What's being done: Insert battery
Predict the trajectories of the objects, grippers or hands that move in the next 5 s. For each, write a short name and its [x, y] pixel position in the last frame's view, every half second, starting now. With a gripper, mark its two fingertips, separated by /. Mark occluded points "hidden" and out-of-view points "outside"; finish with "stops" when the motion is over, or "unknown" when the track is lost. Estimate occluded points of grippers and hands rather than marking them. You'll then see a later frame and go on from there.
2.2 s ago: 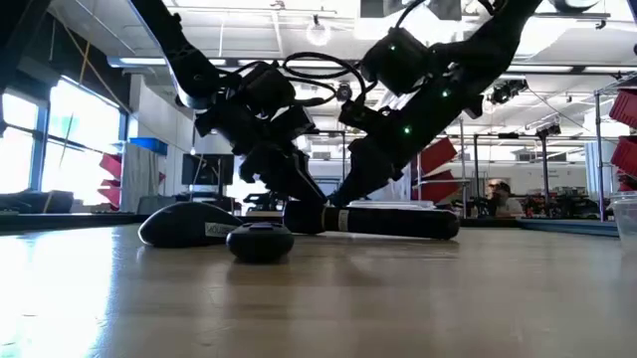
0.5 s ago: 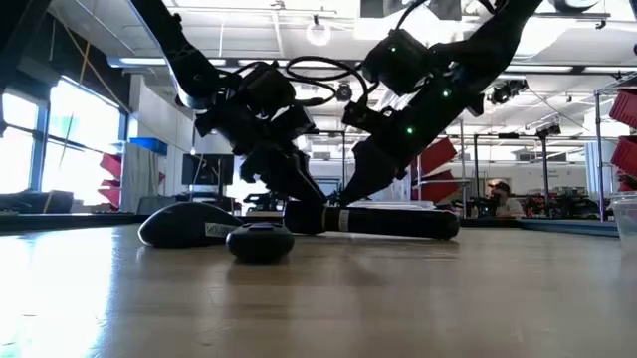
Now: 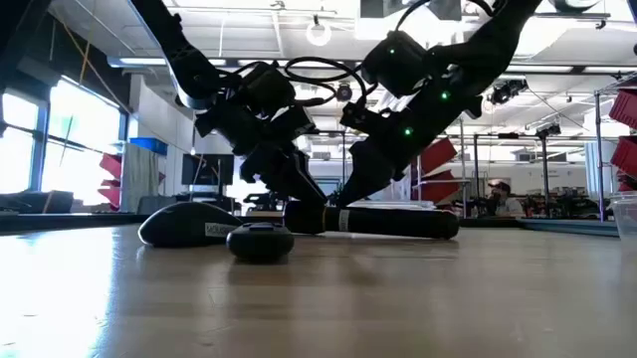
black flashlight: [369, 221] [369, 221] [369, 221] [369, 221] [369, 221] [369, 221] [357, 220] [348, 220] stops
left gripper: [320, 213]/[327, 203] [320, 213]/[327, 203] [321, 213]/[328, 203] [321, 213]/[328, 203] [321, 213]/[328, 203] [321, 212]/[328, 202] [315, 192]/[321, 187] [287, 147]/[291, 143] [248, 95]/[251, 87] [213, 67]/[210, 57] [193, 67]/[189, 57]
right gripper: [335, 205]/[338, 204] [335, 205]/[338, 204] [334, 205]/[337, 204] [332, 205]/[335, 204] [331, 205]/[334, 204] [333, 173]/[336, 172] [359, 136]/[362, 136] [403, 110]/[406, 108] [449, 84]/[451, 80] [483, 64]/[484, 59] [497, 67]/[498, 61]

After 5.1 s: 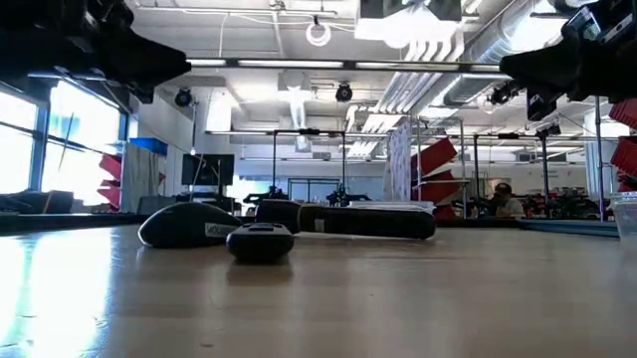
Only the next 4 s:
left gripper: [189, 68]/[185, 57] [175, 64]/[169, 52] [163, 61]/[155, 49] stops
right gripper: [500, 68]/[501, 62] [496, 79]/[497, 73] [494, 90]/[495, 83] [493, 96]/[495, 89] stops

